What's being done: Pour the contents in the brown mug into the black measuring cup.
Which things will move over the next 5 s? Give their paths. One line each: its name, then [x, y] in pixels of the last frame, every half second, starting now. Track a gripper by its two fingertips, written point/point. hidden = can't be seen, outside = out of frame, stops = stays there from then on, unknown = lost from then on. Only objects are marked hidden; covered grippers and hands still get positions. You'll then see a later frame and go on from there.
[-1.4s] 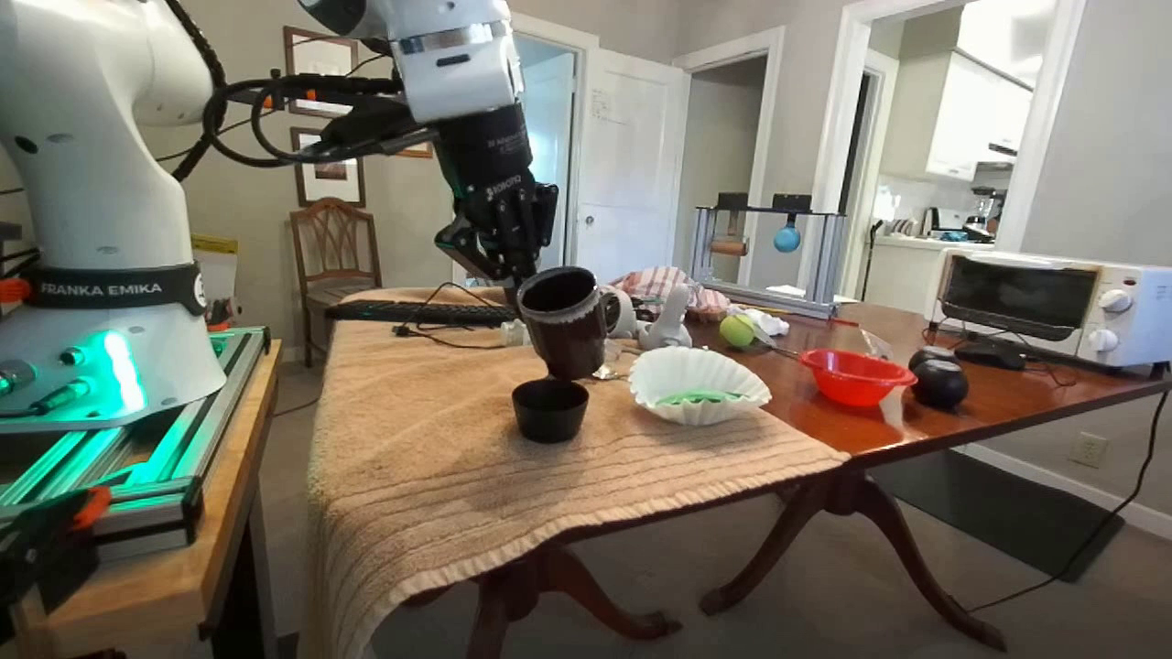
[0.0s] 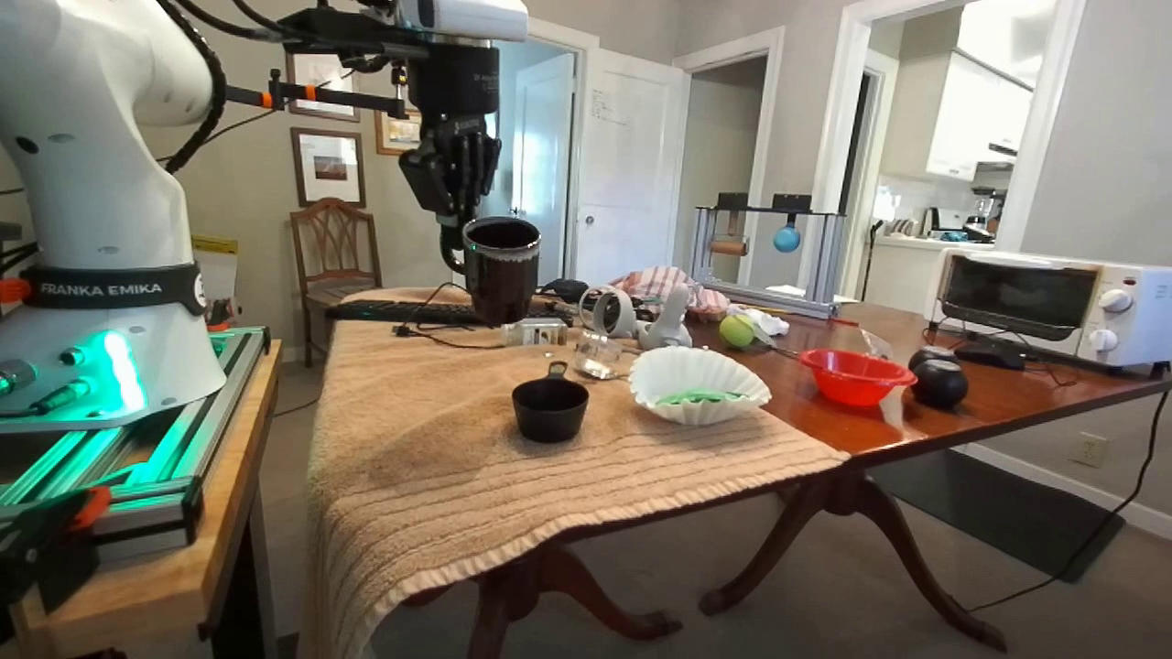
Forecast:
brown mug: [498, 271] [537, 283] [576, 294] [603, 310] [603, 329] [614, 340] [623, 347] [622, 352] [617, 358] stops
gripper: [453, 249]/[461, 244] [491, 250]/[496, 247] [545, 263]/[544, 262] [571, 292]/[569, 290] [567, 310]/[563, 308] [586, 323]/[581, 321] [596, 331]/[591, 329] [595, 338]/[589, 335] [593, 343]/[585, 340] [604, 340]/[578, 331] [602, 287]/[569, 279]

